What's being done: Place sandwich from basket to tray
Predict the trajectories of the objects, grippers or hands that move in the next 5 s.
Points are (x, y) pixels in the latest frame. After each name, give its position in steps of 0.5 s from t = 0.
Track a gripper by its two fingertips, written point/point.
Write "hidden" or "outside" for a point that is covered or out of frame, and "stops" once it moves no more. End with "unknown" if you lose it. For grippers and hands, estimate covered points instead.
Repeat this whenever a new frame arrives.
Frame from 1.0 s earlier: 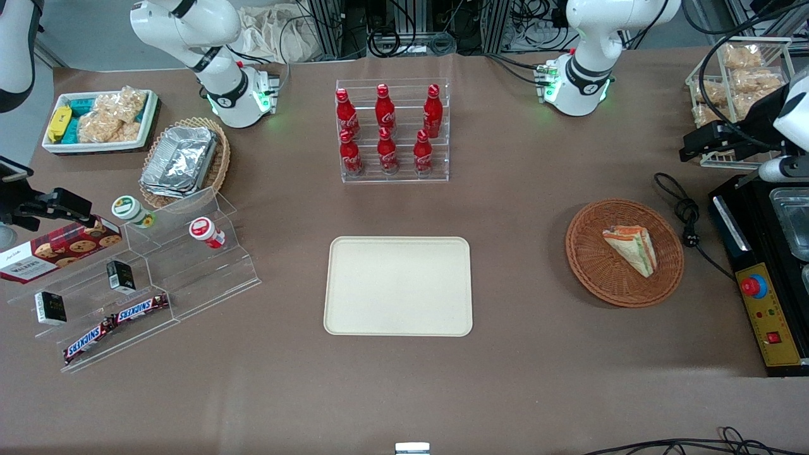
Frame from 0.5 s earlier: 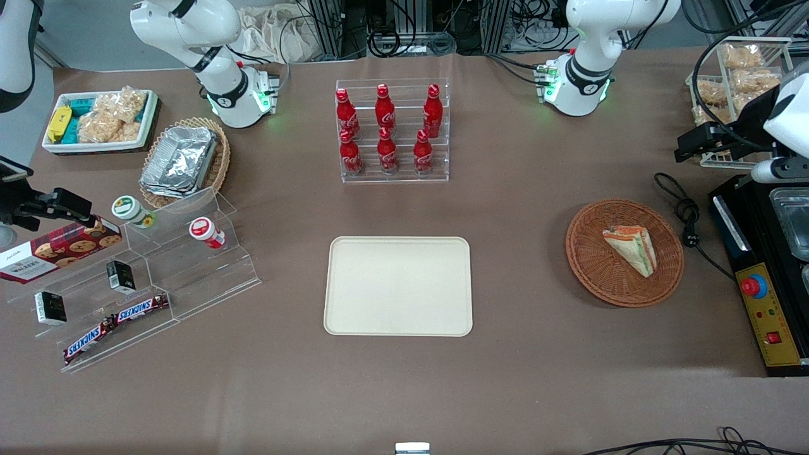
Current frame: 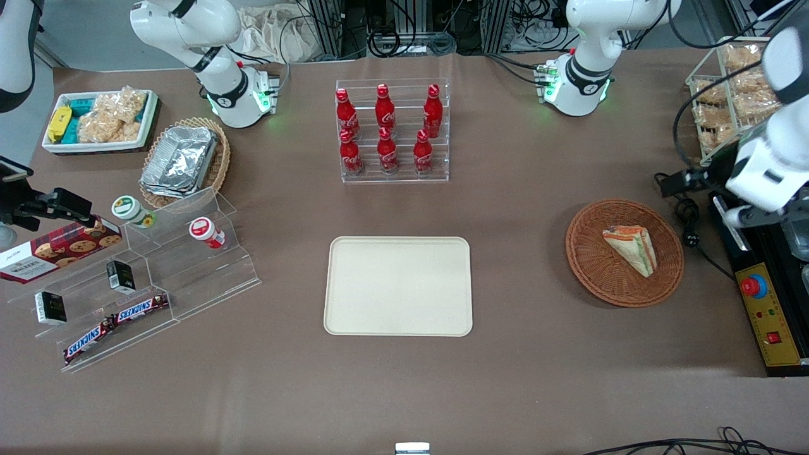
triangular wrapped sandwich: (632, 248) (632, 248) (632, 248) (625, 247) (607, 244) (589, 241) (539, 252) (470, 272) (451, 277) stops
right gripper: (662, 181)/(662, 193) (649, 205)/(644, 217) (636, 230)/(627, 241) (622, 241)/(609, 251) (605, 231)/(593, 241) (589, 221)/(578, 230) (542, 235)/(529, 241) (475, 263)/(461, 264) (453, 265)/(436, 262) (490, 247)/(476, 252) (545, 214)/(536, 225)

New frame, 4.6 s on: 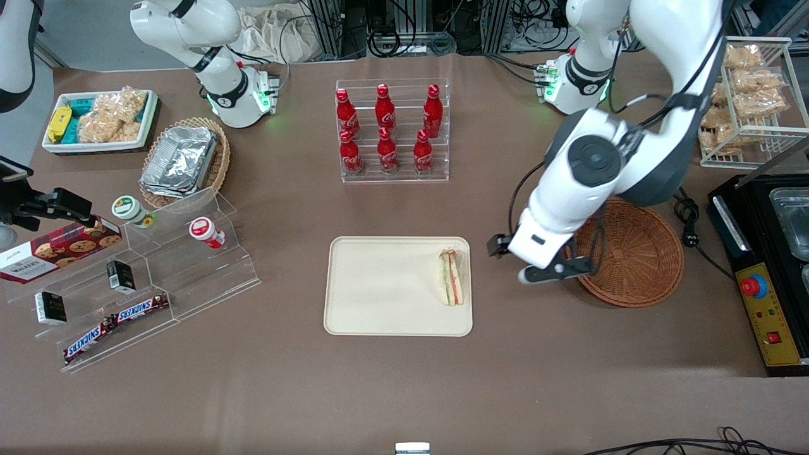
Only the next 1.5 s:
right gripper: (503, 241)/(490, 250) (557, 206)/(549, 217) (611, 170)/(608, 185) (652, 143)/(654, 159)

